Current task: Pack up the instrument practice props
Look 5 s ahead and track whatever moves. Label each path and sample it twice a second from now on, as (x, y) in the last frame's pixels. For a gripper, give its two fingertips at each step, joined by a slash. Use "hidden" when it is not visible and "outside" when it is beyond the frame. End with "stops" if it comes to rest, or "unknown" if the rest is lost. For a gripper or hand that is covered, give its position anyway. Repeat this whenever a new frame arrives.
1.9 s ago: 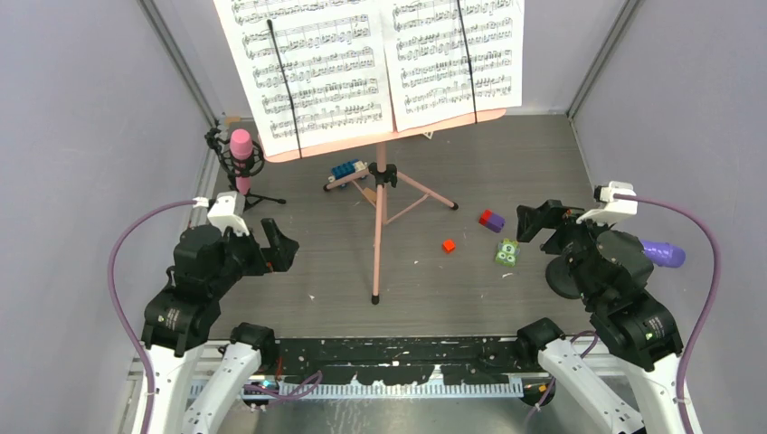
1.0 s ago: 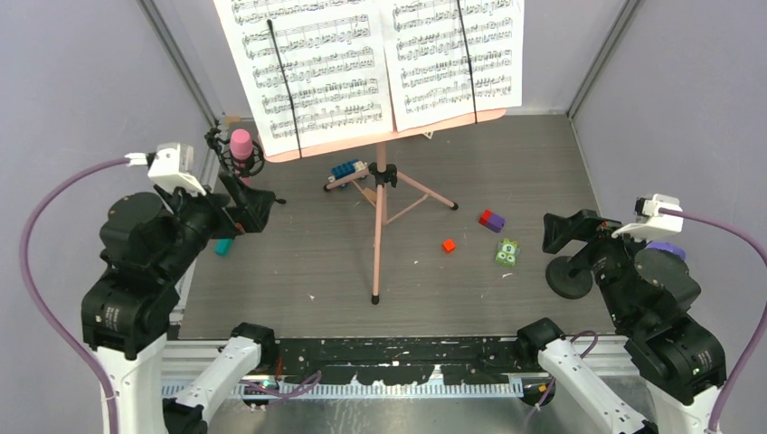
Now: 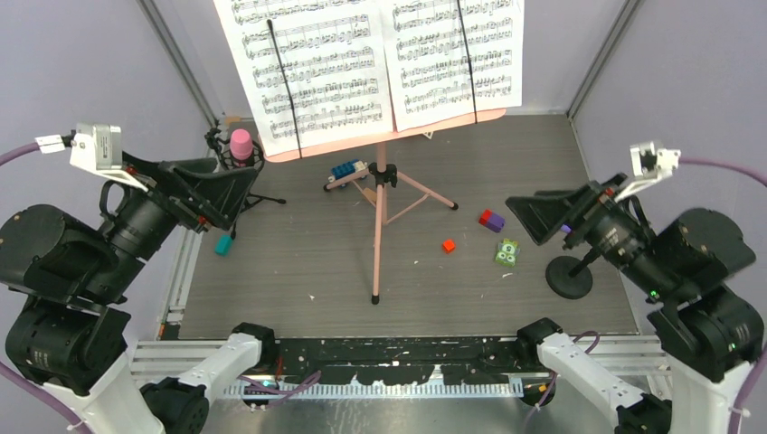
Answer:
robot's left gripper: (220, 156)/(256, 163) (225, 135)/(262, 140) (222, 135)/(260, 140) (211, 135)/(248, 138) (217, 130)/(250, 136) (251, 116)/(274, 127) (269, 103)/(290, 111) (273, 93)/(289, 95) (284, 87)/(298, 86) (295, 82)/(299, 81) (298, 82)/(298, 82)
robot's right gripper: (508, 194)/(534, 189) (480, 130)/(496, 128) (413, 133)/(426, 117) (323, 156)/(348, 138) (308, 125)/(341, 109) (384, 80)/(424, 67) (394, 73)/(424, 60) (379, 87)/(405, 75) (385, 84)/(410, 72) (386, 85)/(410, 74) (384, 77)/(406, 69)

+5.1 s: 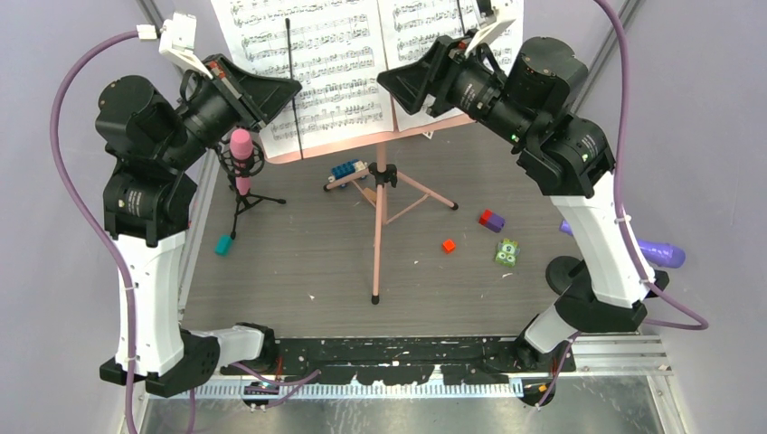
sheet music page: (310, 67) (310, 67) (310, 67) (309, 67) (308, 67) (306, 68) (317, 68) (356, 66) (387, 68) (413, 75) (443, 99)
robot's left gripper: (298, 82)/(299, 82) (298, 82)/(299, 82) (298, 82)/(299, 82) (298, 82)/(299, 82) (299, 82)/(299, 82) (299, 82)/(300, 82) (299, 82)/(299, 82) (299, 82)/(299, 82) (297, 84)/(301, 84) (286, 84)/(304, 84) (262, 103)/(287, 112)
robot's right gripper: (381, 75)/(403, 68) (373, 76)/(396, 70) (368, 76)/(389, 70) (366, 78)/(382, 73) (366, 81)/(376, 77) (370, 80)/(370, 80) (371, 82)/(371, 82) (410, 76)/(410, 75) (441, 82)/(441, 82) (457, 96)/(457, 95) (480, 133)/(480, 133)

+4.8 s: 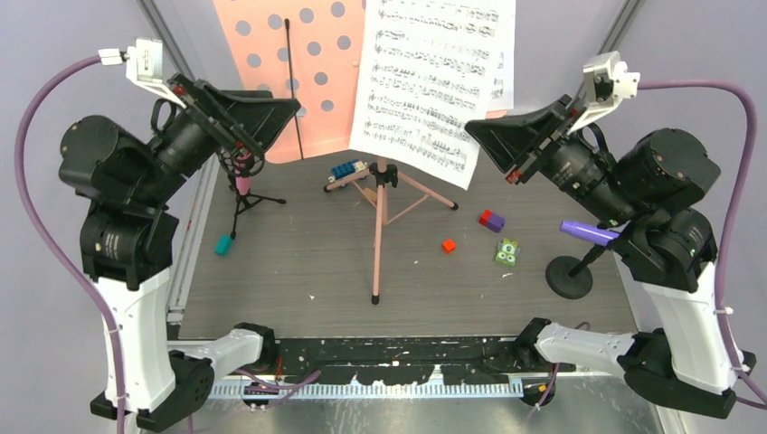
sheet music page: (429, 83) (474, 134) (475, 184) (485, 200) (490, 187) (489, 184) (498, 183) (505, 183) (509, 186) stops
robot's left gripper: (271, 93)/(296, 99) (243, 146)/(273, 159) (248, 192)/(280, 198) (256, 203)/(288, 205) (258, 210)/(289, 212) (261, 213)/(291, 214) (255, 217)/(287, 219) (254, 221)/(286, 222) (251, 221)/(284, 223) (203, 212)/(241, 218) (236, 126)/(265, 129)
robot's right gripper: (471, 121)/(471, 121) (508, 188)/(508, 188) (519, 230)/(519, 230) (510, 230)/(510, 230) (493, 208)/(493, 208) (498, 196)/(498, 196) (515, 180)/(516, 180) (504, 184)/(520, 189) (524, 161)/(549, 171) (569, 149)/(602, 168) (559, 125)/(589, 131)

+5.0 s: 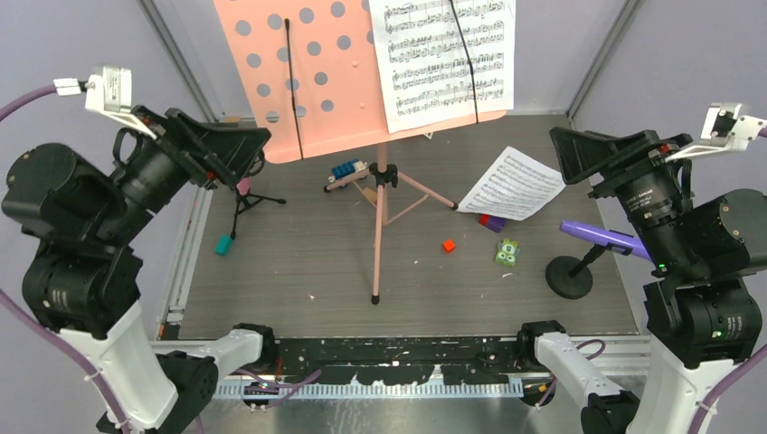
robot's left gripper: (239, 124)/(267, 127) (254, 98)/(276, 102) (284, 80)/(307, 89) (320, 88)/(344, 105) (375, 105)/(404, 123) (374, 97)/(406, 108) (377, 93)/(409, 102) (378, 89)/(412, 98) (382, 88)/(414, 94) (388, 90)/(413, 95) (396, 92)/(406, 93)
robot's right gripper: (555, 124)/(583, 128) (516, 110)/(534, 110) (519, 121)/(539, 117) (513, 124)/(532, 122) (512, 122)/(531, 119) (503, 96)/(521, 96) (497, 87)/(512, 85) (497, 88)/(512, 86) (503, 93)/(518, 88) stops

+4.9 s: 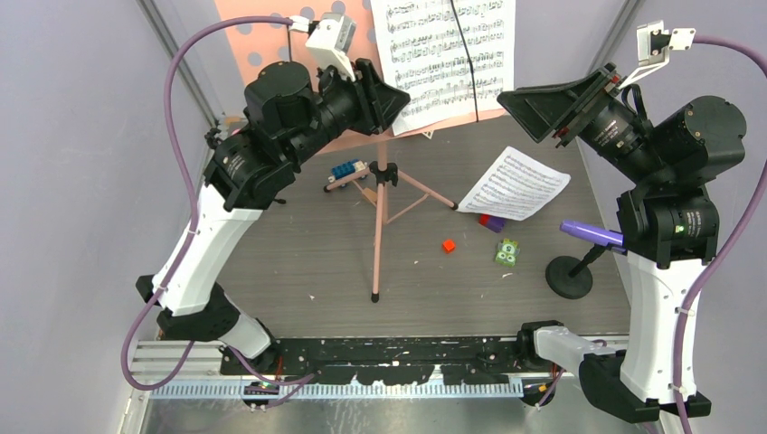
sheet music page: (446, 59) (447, 59) (447, 59) (447, 59) (447, 59) (447, 59) (448, 59) (446, 58) (390, 56) (346, 58) (345, 65)
robot's left gripper: (395, 92)/(407, 94) (403, 94)/(404, 95) (405, 94)/(406, 94) (406, 94)/(407, 94) (406, 94)/(407, 94) (407, 94)/(407, 94) (407, 94)/(408, 94) (403, 93)/(404, 93) (360, 91)/(361, 91) (315, 98)/(316, 98) (322, 110)/(323, 111)
robot's right gripper: (502, 94)/(518, 89) (498, 72)/(508, 69) (485, 56)/(493, 57) (471, 49)/(477, 50) (449, 55)/(453, 56) (450, 52)/(455, 52) (456, 50)/(456, 50) (458, 51)/(458, 51) (458, 51)/(459, 51) (457, 51)/(462, 50) (480, 74)/(498, 62)

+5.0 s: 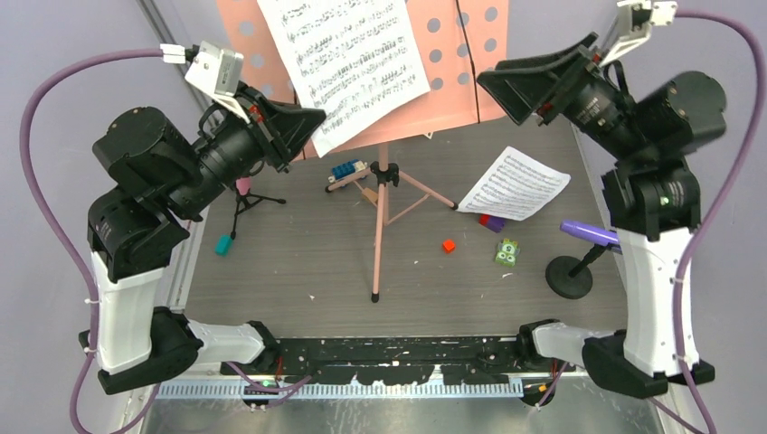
sheet music page: (345, 65) (377, 101) (408, 137) (428, 153) (453, 164) (527, 201) (512, 186) (520, 143) (510, 166) (501, 181) (496, 175)
robot's left gripper: (322, 111)/(323, 111) (338, 169)/(338, 169) (350, 218)/(351, 219) (353, 224)/(354, 225) (331, 198)/(352, 230) (280, 181)/(313, 205) (286, 189)/(320, 209) (278, 192)/(312, 212) (278, 199)/(311, 218) (281, 202)/(315, 221) (286, 204)/(319, 222)
robot's right gripper: (481, 74)/(499, 63) (478, 126)/(486, 110) (450, 176)/(454, 167) (453, 169)/(453, 168) (485, 182)/(485, 182) (550, 229)/(550, 229) (516, 187)/(516, 187) (529, 136)/(529, 136) (517, 173)/(517, 173) (527, 178)/(527, 178) (528, 166)/(542, 176)

